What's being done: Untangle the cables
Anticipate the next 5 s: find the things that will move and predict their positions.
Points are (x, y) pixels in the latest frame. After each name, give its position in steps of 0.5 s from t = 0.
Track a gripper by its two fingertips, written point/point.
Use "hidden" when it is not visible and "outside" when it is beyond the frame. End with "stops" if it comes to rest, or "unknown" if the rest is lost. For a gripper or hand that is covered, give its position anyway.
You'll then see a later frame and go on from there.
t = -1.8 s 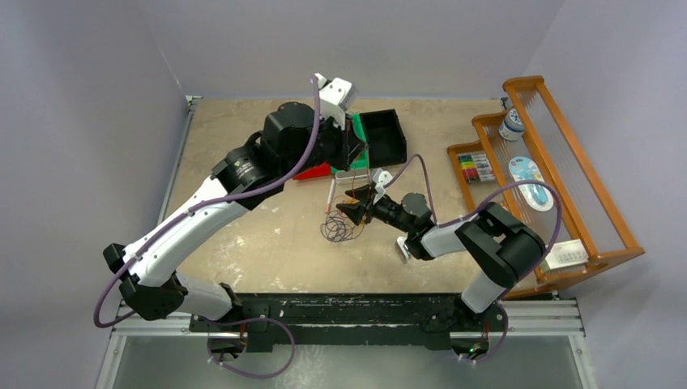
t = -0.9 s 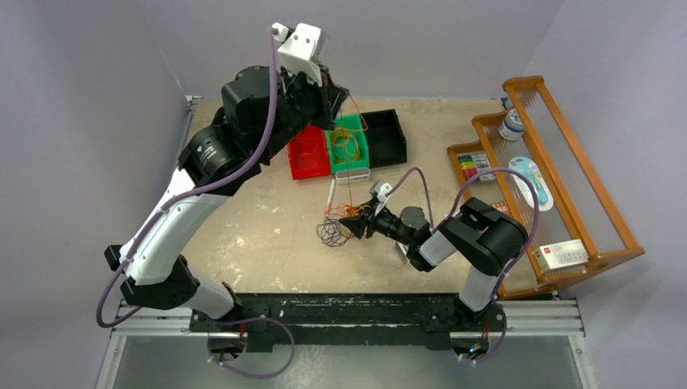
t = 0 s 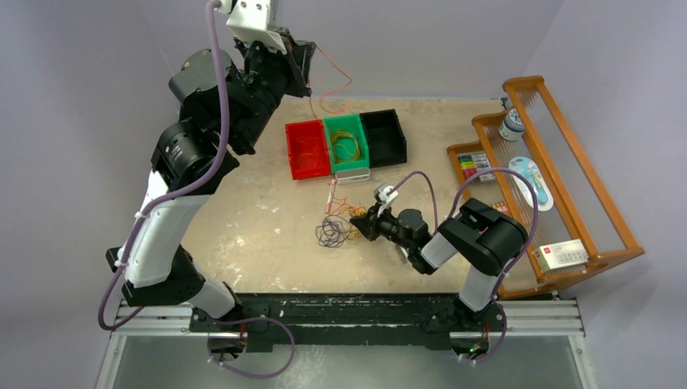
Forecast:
orange cable: (330, 113) (317, 92) (304, 70) (316, 86) (316, 95) (316, 101) (322, 104) (322, 112) (320, 126) (320, 135) (319, 144)
robot's left gripper: (310, 41)/(312, 42) (284, 10)/(285, 10) outside (295, 16)/(297, 16) (298, 19)/(300, 20) (301, 22)/(303, 22) (304, 25)/(306, 25) (298, 34)/(300, 34) (284, 59)/(285, 59) (271, 79)/(273, 79) (276, 114)/(278, 114)
robot's right gripper: (350, 218)/(350, 217) (358, 224)/(359, 224) (357, 227)/(359, 226) (357, 215)/(372, 202) (351, 197)/(367, 178) (321, 178)/(334, 154) (311, 171)/(313, 165) (317, 176)/(317, 176) (324, 176)/(324, 176) (330, 184)/(330, 184) (342, 183)/(342, 183)

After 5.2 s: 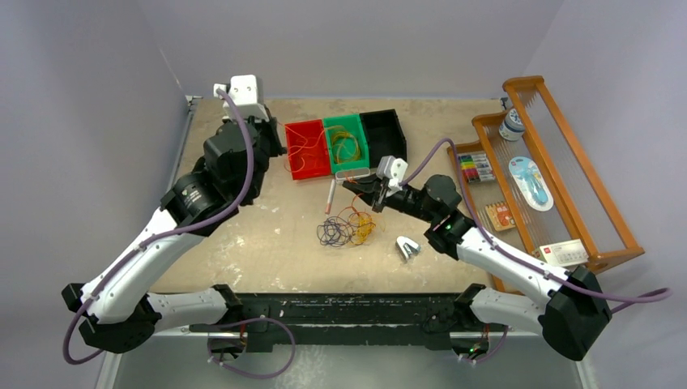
orange cable: (319, 148) (322, 148) (324, 145) (325, 131) (324, 129) (325, 139) (324, 143) (321, 144) (314, 144) (311, 146) (309, 148)
robot's left gripper: (272, 117)/(274, 117) (280, 130)/(281, 130) (294, 125)/(295, 125) (286, 117)/(287, 117) (288, 114)/(289, 114) (302, 131)/(303, 131) (300, 137)/(306, 135) (288, 124)/(303, 119) (275, 122)/(292, 116) (255, 132)/(274, 127) (251, 138)/(270, 133)
robot's right gripper: (343, 183)/(343, 183) (342, 181)/(342, 181) (343, 160)/(343, 160) (341, 133)/(341, 133) (335, 137)/(335, 137) (336, 138)/(336, 138) (336, 141)/(336, 141) (331, 138)/(331, 138) (323, 132)/(323, 132) (317, 134)/(317, 134) (310, 143)/(310, 143)

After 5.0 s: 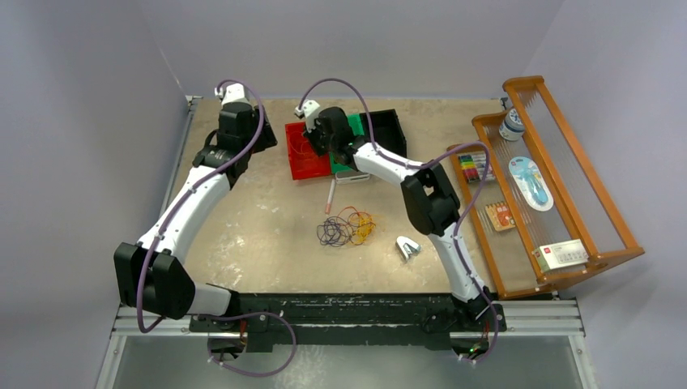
robot's left gripper: (251, 138)/(270, 133) (249, 140)/(268, 134) (248, 141)/(267, 136) (248, 141)/(267, 136) (248, 141)/(267, 136) (248, 141)/(267, 136) (248, 141)/(267, 136) (248, 141)/(267, 136) (248, 141)/(267, 136) (249, 142)/(268, 136) (287, 153)/(305, 152)
robot's right gripper: (311, 142)/(311, 142) (310, 143)/(310, 143) (318, 137)/(318, 137) (324, 130)/(324, 130) (326, 129)/(326, 129) (316, 132)/(316, 132) (312, 140)/(312, 140) (309, 145)/(315, 137) (313, 133)/(319, 125) (328, 151)/(335, 144) (349, 178)/(359, 172)

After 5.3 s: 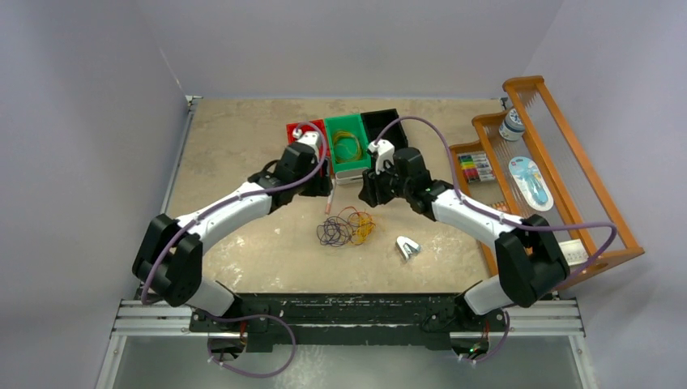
orange cable: (353, 218) (353, 218) (353, 218) (352, 217) (352, 216) (350, 214) (343, 206) (340, 187) (334, 157) (337, 132) (320, 134)
yellow cable: (361, 227) (361, 227) (360, 226) (359, 225) (358, 224) (356, 222) (351, 219) (340, 221) (340, 218) (343, 221) (347, 225)
dark purple cable: (336, 231) (336, 231) (336, 231) (336, 231) (335, 231) (334, 231) (332, 234) (325, 249) (336, 247) (343, 247) (346, 248)
robot's left gripper: (314, 185)/(331, 186) (337, 201)/(351, 205) (338, 206)/(348, 210) (342, 210)/(343, 210) (344, 197)/(345, 197) (345, 197)/(346, 197) (346, 192)/(347, 192) (350, 153)/(351, 153) (338, 113)/(339, 113) (315, 77)/(317, 77) (309, 89)/(310, 90)
robot's right gripper: (360, 195)/(370, 188) (364, 200)/(375, 194) (364, 201)/(375, 195) (362, 202)/(373, 196) (358, 202)/(371, 194) (349, 201)/(362, 191) (333, 206)/(346, 196) (327, 212)/(339, 202) (333, 221)/(343, 213) (338, 223)/(343, 219) (345, 220)/(356, 211)

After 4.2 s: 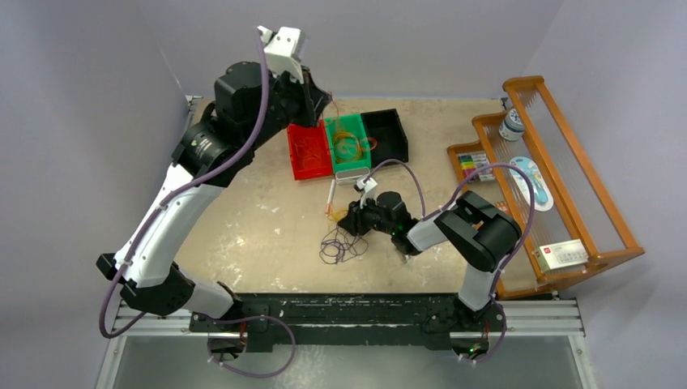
orange cable: (347, 131) (329, 133) (312, 135) (308, 138) (308, 140) (309, 144) stops
robot's left gripper: (328, 95)/(330, 95) (312, 77)/(313, 77) (299, 97)/(300, 97) (291, 106)/(292, 106) (292, 110)/(293, 109) (293, 113)/(294, 113) (306, 128)/(307, 128) (310, 137)/(311, 137) (310, 144)/(311, 144) (308, 143)/(314, 142) (300, 122)/(316, 120)
robot's right gripper: (337, 222)/(343, 218) (343, 226)/(348, 222) (351, 215)/(365, 204) (360, 204)/(376, 195) (364, 201)/(381, 192) stops

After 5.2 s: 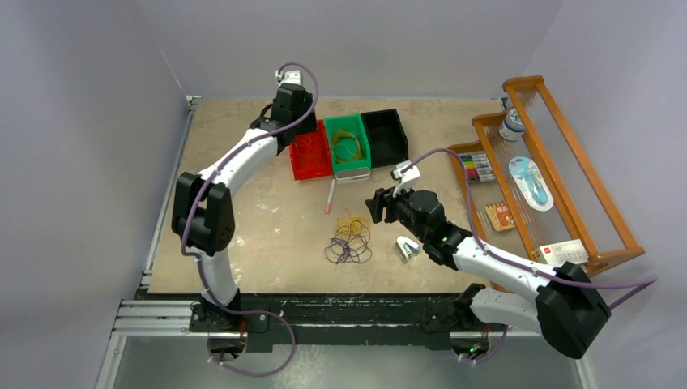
robot's left gripper: (296, 124)/(312, 122) (308, 164)/(324, 164) (328, 211)/(342, 215) (338, 214)/(347, 217) (337, 219)/(348, 222) (334, 220)/(346, 224) (339, 226)/(343, 227) (340, 225)/(341, 226) (339, 214)/(340, 214) (335, 213)/(339, 214) (333, 213)/(345, 216)

